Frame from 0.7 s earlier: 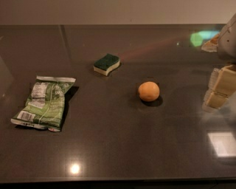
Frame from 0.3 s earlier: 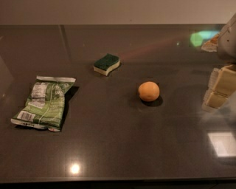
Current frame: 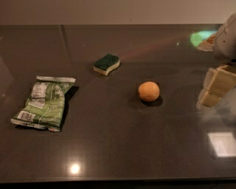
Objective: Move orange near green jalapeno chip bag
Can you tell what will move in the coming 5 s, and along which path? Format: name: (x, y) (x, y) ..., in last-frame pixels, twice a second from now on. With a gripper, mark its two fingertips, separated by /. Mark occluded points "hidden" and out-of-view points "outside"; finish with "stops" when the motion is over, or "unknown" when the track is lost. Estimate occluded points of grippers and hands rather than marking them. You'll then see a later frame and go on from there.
orange: (149, 92) (149, 92) (149, 92) (149, 92) (149, 92) (149, 92) (148, 92) (142, 88) (129, 83) (114, 80) (101, 84)
robot gripper: (201, 108)/(199, 48) (186, 110)/(185, 53) (172, 110)/(171, 59) (163, 111)/(163, 64) (157, 108)/(157, 70) (152, 105)/(153, 76) (148, 102)/(148, 83) (142, 97)/(142, 79) (129, 92)/(130, 74) (113, 89)/(115, 71) (101, 93)/(104, 74)

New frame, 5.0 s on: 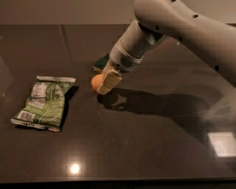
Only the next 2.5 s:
orange: (101, 84) (95, 86) (88, 89) (85, 91) (86, 91) (87, 91)
robot gripper: (101, 93)/(104, 74) (94, 95)/(97, 77) (88, 98)/(91, 79) (84, 99)/(87, 81) (86, 104)/(92, 73) (87, 109)/(96, 66)

